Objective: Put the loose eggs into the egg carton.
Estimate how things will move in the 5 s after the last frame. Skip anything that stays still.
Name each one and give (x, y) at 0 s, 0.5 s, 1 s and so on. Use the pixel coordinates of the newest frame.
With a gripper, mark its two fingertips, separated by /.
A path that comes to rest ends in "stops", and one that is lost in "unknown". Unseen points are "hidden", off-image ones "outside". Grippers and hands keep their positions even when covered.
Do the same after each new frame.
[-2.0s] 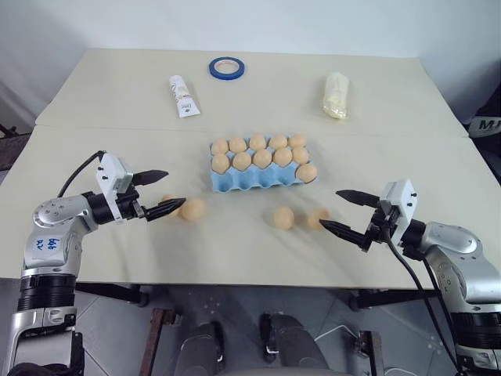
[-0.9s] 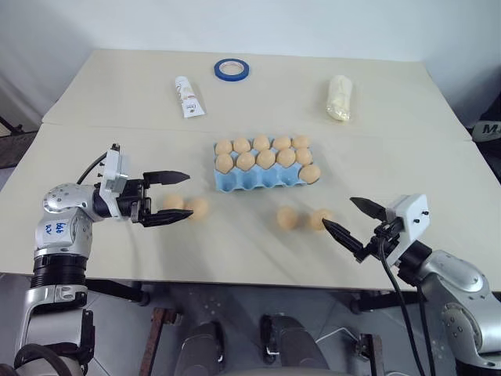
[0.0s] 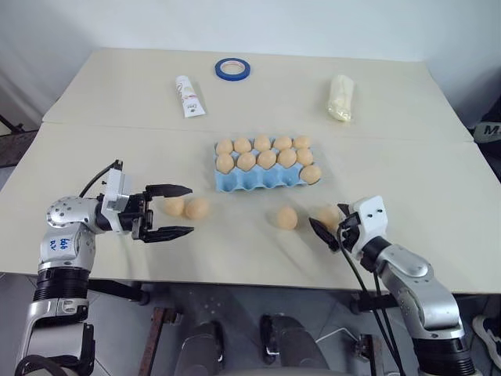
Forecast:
brown egg: (328, 217) (333, 209) (310, 164) (285, 163) (287, 173) (287, 175) (287, 175) (287, 175) (288, 175) (290, 175) hidden
brown egg: (287, 218) (287, 218) (283, 218) (283, 218) (283, 218) (284, 219) (284, 219) (284, 218) (279, 191) (272, 164) (265, 176)
left gripper: (193, 191)/(195, 229) (189, 192)/(194, 230) (187, 192)/(201, 228) (181, 204)/(197, 239) (178, 207)/(195, 242) (177, 206)/(192, 244) (173, 206)/(188, 244) (172, 205)/(188, 242) (172, 203)/(188, 240) (172, 201)/(188, 238) (171, 200)/(188, 236)
right gripper: (337, 204)/(308, 218) (342, 202)/(318, 209) (319, 157)/(295, 166) (293, 155)/(269, 166) (292, 158)/(266, 176) (301, 186)/(278, 210) (303, 203)/(280, 226) (287, 201)/(266, 221) (285, 181)/(264, 195) (277, 149)/(254, 164) (266, 146)/(242, 169)

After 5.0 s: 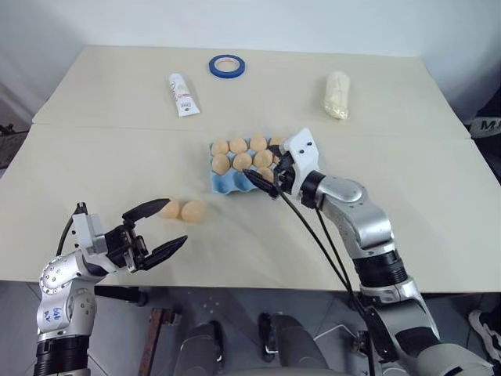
brown egg: (193, 211) (193, 211) (196, 211) (198, 210) (201, 210) (211, 207) (223, 185) (244, 169) (254, 169) (250, 177) (250, 178)
left gripper: (171, 200)/(188, 236) (145, 197)/(169, 228) (125, 206)/(156, 231) (176, 187)/(208, 206) (197, 192)/(228, 203) (202, 196)/(233, 204) (216, 176)/(242, 182) (236, 161)/(261, 167) (248, 155)/(276, 163) (227, 165)/(260, 179) (175, 191)/(205, 208)
right gripper: (266, 146)/(242, 169) (311, 183)/(298, 215) (338, 194)/(332, 227) (339, 193)/(333, 226) (341, 195)/(333, 227) (342, 194)/(332, 226) (343, 195)/(332, 226) (348, 197)/(335, 228) (353, 199)/(338, 229) stops

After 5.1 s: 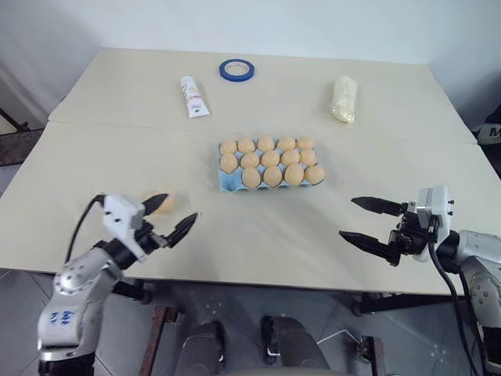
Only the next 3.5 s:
brown egg: (162, 203) (162, 204) (165, 197) (172, 183) (178, 170) (218, 166) (228, 178) (226, 179)
left gripper: (168, 194)/(197, 212) (123, 209)/(156, 220) (125, 202)/(158, 210) (148, 181)/(177, 190) (171, 161)/(195, 171) (217, 153)/(235, 167) (228, 146)/(242, 167) (219, 129)/(236, 154)
right gripper: (351, 200)/(338, 232) (352, 198)/(340, 229) (352, 195)/(339, 226) (352, 195)/(338, 226) (352, 195)/(338, 226) (349, 194)/(333, 225) (346, 194)/(329, 225) (345, 193)/(329, 224)

